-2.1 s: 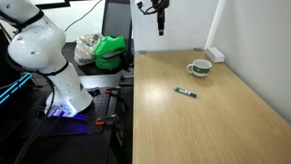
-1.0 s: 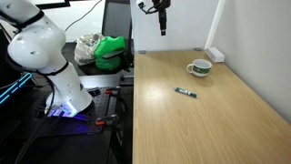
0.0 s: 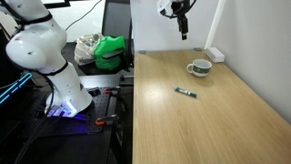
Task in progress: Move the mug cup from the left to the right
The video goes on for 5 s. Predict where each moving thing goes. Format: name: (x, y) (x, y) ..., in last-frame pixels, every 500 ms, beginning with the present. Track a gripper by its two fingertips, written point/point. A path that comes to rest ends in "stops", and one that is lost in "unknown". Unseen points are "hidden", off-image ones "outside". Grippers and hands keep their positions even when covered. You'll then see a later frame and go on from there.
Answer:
gripper: (185, 39)/(182, 31) (190, 38)/(187, 32) (194, 46)/(191, 39) (198, 54)/(194, 47) (198, 56)/(194, 49) (200, 58)/(197, 50) (206, 63)/(202, 55) (206, 68)/(203, 60) (206, 72)/(203, 65) (206, 74)/(203, 67) (205, 73)/(204, 71)

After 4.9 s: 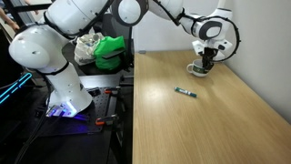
white and green mug: (201, 68) (201, 68) (203, 69) (208, 73) (215, 78) (222, 84) (229, 88) (234, 92) (237, 98) (239, 105) (240, 111)
gripper: (205, 73)/(203, 70) (204, 72)/(204, 71) (206, 72)/(206, 72) (212, 76)/(212, 76) (218, 83)/(218, 82) (223, 89)/(223, 88) (230, 93)/(230, 92) (234, 97)/(235, 96) (235, 103)/(236, 102) (236, 110)/(237, 109) (235, 116)/(236, 115)

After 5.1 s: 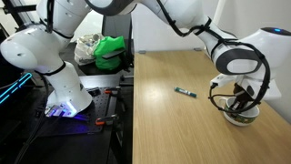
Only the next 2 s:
white and green mug: (240, 112) (238, 119) stops
gripper: (234, 117)/(235, 116) (229, 124)/(231, 123) (231, 125)/(234, 122) (239, 113)/(248, 106) (233, 90)/(244, 78)

